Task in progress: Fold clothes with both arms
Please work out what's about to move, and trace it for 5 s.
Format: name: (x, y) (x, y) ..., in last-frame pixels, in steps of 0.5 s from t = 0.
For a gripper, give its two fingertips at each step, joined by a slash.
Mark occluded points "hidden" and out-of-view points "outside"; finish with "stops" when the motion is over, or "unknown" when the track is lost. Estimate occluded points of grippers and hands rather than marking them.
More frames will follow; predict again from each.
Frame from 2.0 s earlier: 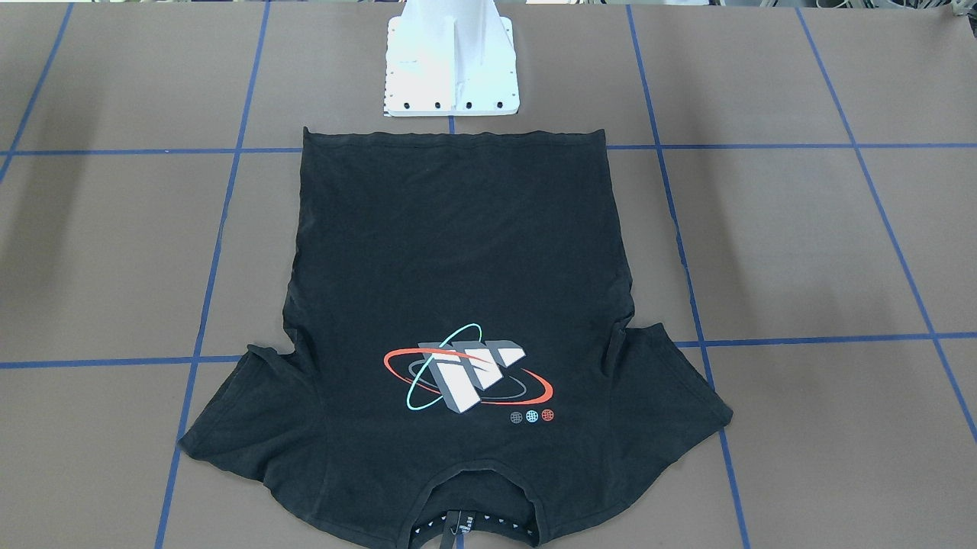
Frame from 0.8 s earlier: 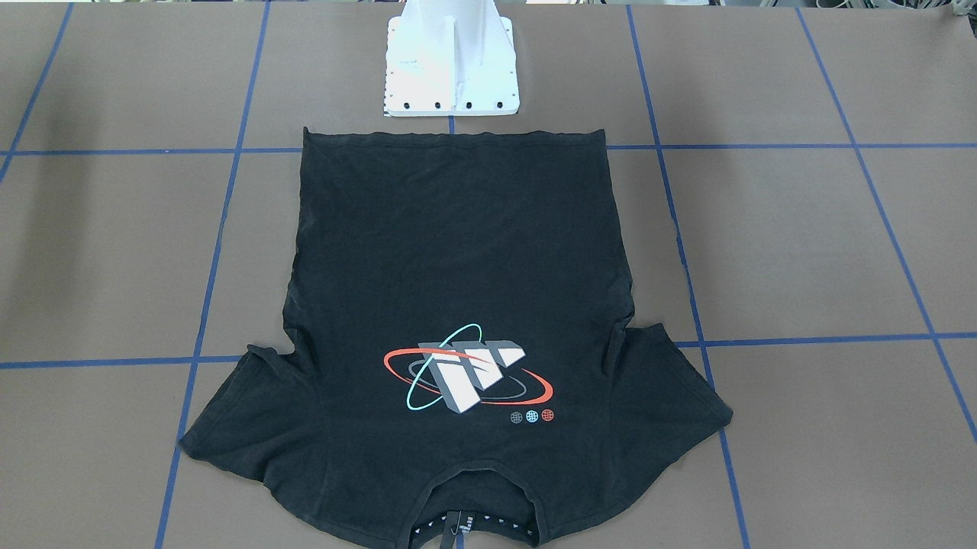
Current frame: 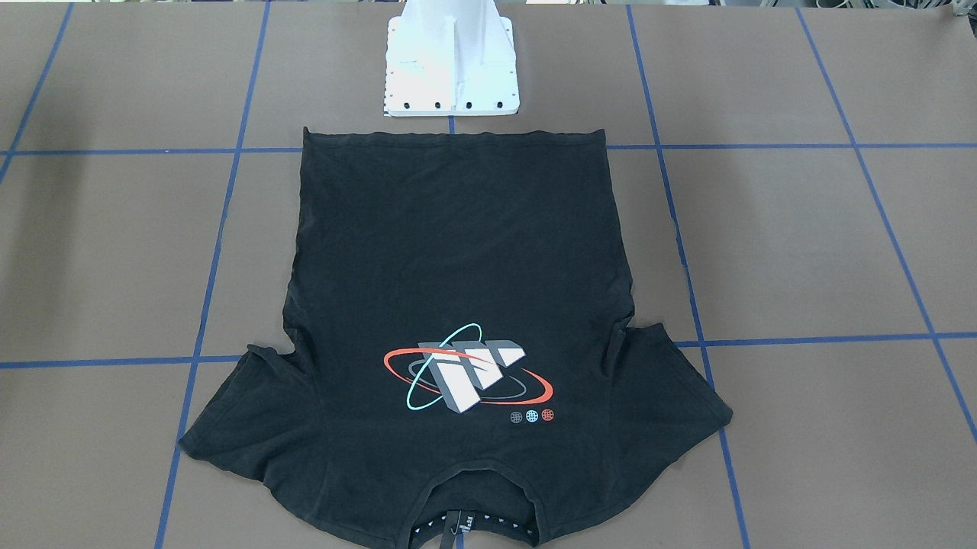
robot's left gripper: outside outside outside/(908, 285) (918, 332)/(845, 300) (908, 333)/(836, 300) stops
robot's right gripper: outside outside (12, 316)/outside (121, 393)/(48, 414) (185, 428)/(120, 444) (207, 432)/(152, 444) (214, 443)/(171, 453) (206, 446)/(176, 453) (195, 446)/(176, 450) (190, 449)/(189, 449) (220, 451)/(220, 451)

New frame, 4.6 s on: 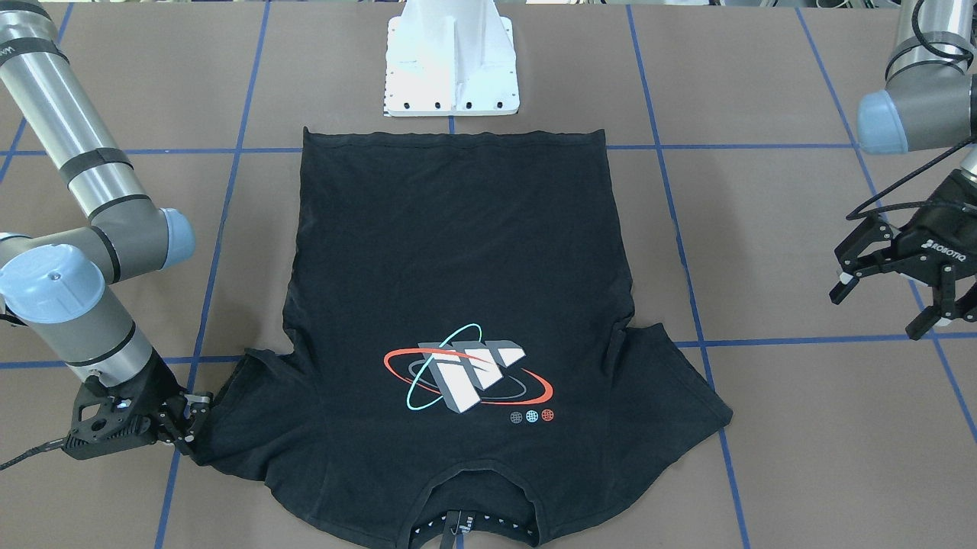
robot's left gripper: (906, 335)/(835, 302) (906, 336)/(835, 302) (906, 336)/(835, 303) (907, 336)/(835, 303) (906, 336)/(834, 303) (903, 336)/(832, 303) (876, 353)/(806, 324) (812, 396)/(750, 377) (777, 416)/(719, 406) (764, 416)/(714, 409) (747, 419)/(707, 414)
robot's right gripper: (193, 450)/(193, 450) (243, 450)/(243, 450) (347, 431)/(347, 431) (396, 425)/(396, 425) (409, 434)/(409, 434) (417, 439)/(393, 436) (394, 420)/(330, 418) (245, 379)/(175, 388) (123, 351)/(49, 369) (73, 344)/outside (71, 344)/outside

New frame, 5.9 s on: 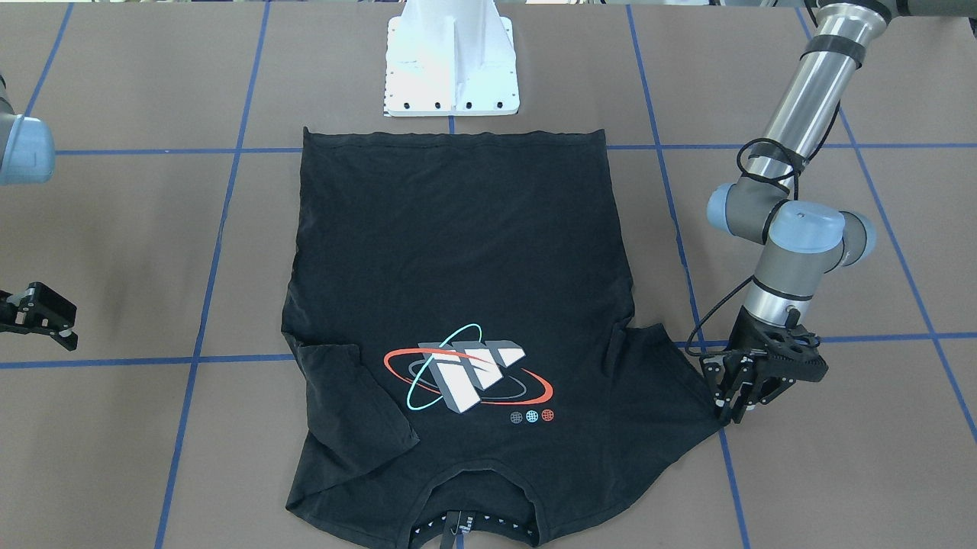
robot's left gripper: (736, 420)/(714, 417) (724, 419)/(723, 418) (705, 416)/(705, 416) (633, 392)/(632, 392) (563, 402)/(563, 402) (553, 412)/(550, 412) (594, 378)/(551, 371) (623, 299)/(564, 276) (643, 235)/(590, 205) (661, 199)/(611, 183) (625, 164)/(581, 154)
robot's right gripper: (73, 346)/outside (74, 347)/outside (75, 347)/outside (75, 347)/outside (75, 347)/outside (76, 347)/outside (92, 342)/(17, 359) (140, 314)/(69, 330) (212, 243)/(149, 256) (288, 161)/(234, 169) (311, 134)/(259, 141)

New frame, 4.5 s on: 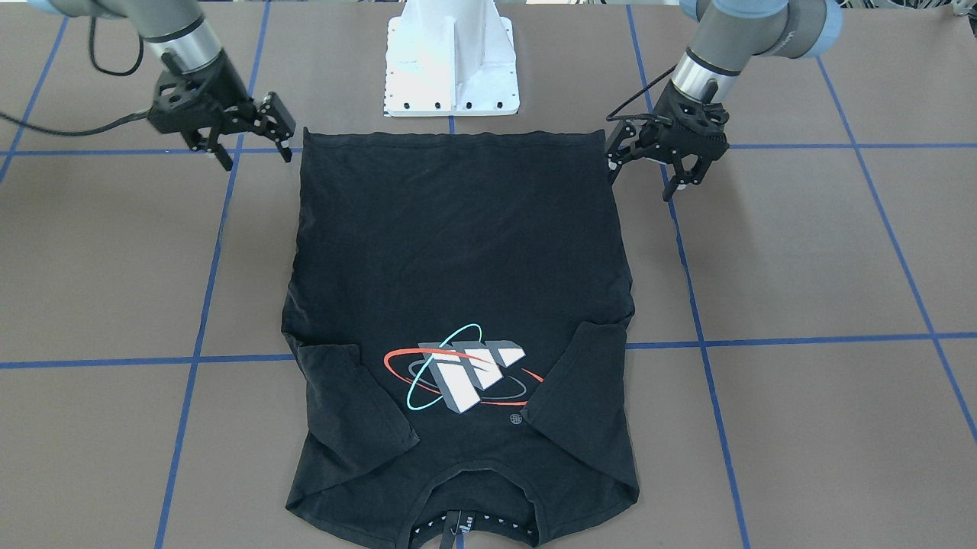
robot's left gripper: (662, 200)/(611, 184) (626, 165)/(581, 154) (609, 144)/(573, 136) (609, 140)/(580, 135) (607, 137)/(581, 133) (600, 136)/(585, 133) (591, 135)/(590, 134) stops
robot's right gripper: (287, 162)/(232, 170) (311, 135)/(259, 141) (312, 133)/(260, 140) (313, 133)/(261, 140) (313, 133)/(261, 140) (312, 133)/(261, 140) (317, 133)/(267, 138) (321, 133)/(273, 137) (315, 143)/(282, 145) (318, 138)/(291, 139) (317, 135)/(295, 136)

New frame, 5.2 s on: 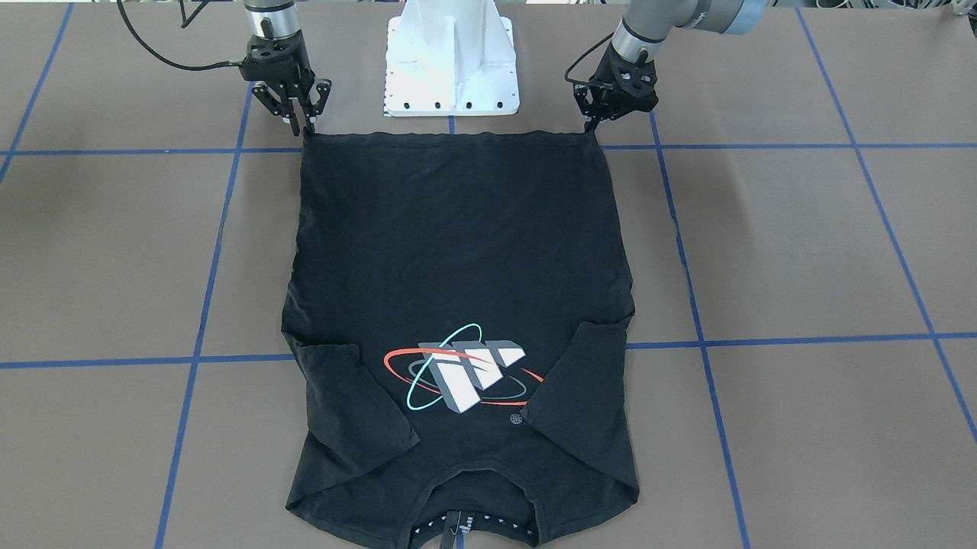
black printed T-shirt: (461, 337) (461, 336) (461, 336) (462, 329) (465, 298) (467, 270) (466, 245) (466, 266) (466, 296) (468, 312) (472, 319)
robot's left gripper: (587, 132)/(587, 132) (587, 132)/(586, 132) (587, 131)/(586, 131) (591, 118)/(591, 117) (604, 72)/(604, 72) (591, 9)/(590, 9) (583, 44)/(582, 43) (592, 141)/(591, 140) (616, 204)/(615, 204) (648, 265)/(648, 265) (663, 322)/(662, 322)
robot's right gripper: (313, 135)/(299, 136) (308, 135)/(304, 135) (308, 134)/(307, 134) (306, 124)/(305, 125) (311, 73)/(310, 74) (326, 4)/(325, 5) (314, 50)/(312, 50) (305, 158)/(304, 159) (281, 201)/(280, 201) (286, 251)/(284, 251) (289, 290)/(287, 290)

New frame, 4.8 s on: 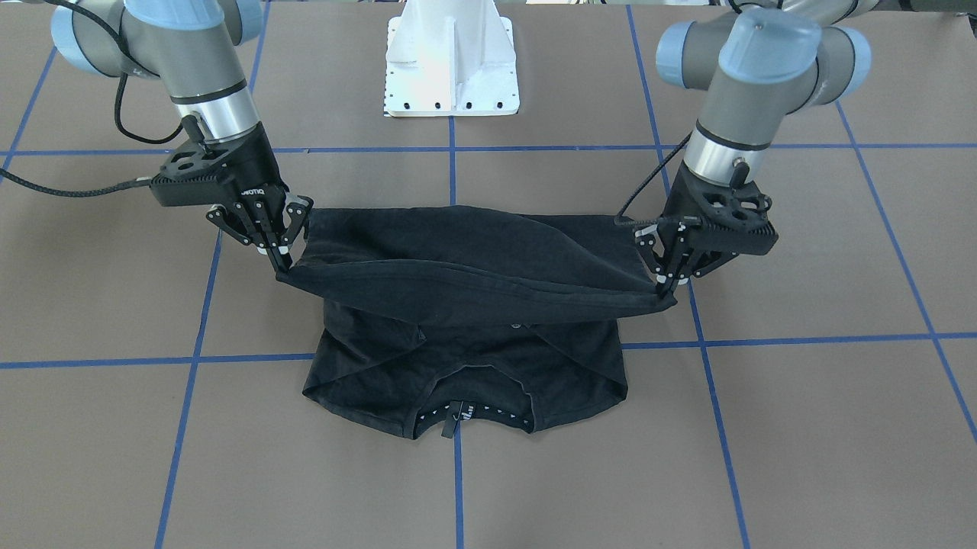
black printed T-shirt: (470, 316) (474, 322) (475, 324) (476, 324) (476, 325) (476, 325) (476, 325) (476, 325) (476, 325) (477, 325) (496, 335)
robot's left gripper: (663, 296)/(662, 296) (666, 359)/(665, 359) (663, 388)/(662, 387) (663, 388)/(652, 386) (693, 352)/(637, 335) (691, 297)/(636, 277) (674, 268)/(626, 248) (641, 250)/(600, 233) (634, 248)/(598, 234) (624, 247)/(607, 240) (622, 249)/(620, 248)
robot's right gripper: (286, 269)/(285, 269) (289, 312)/(287, 312) (276, 335)/(274, 335) (275, 339)/(271, 338) (295, 329)/(244, 331) (302, 317)/(237, 323) (305, 315)/(241, 321) (306, 315)/(241, 321) stops

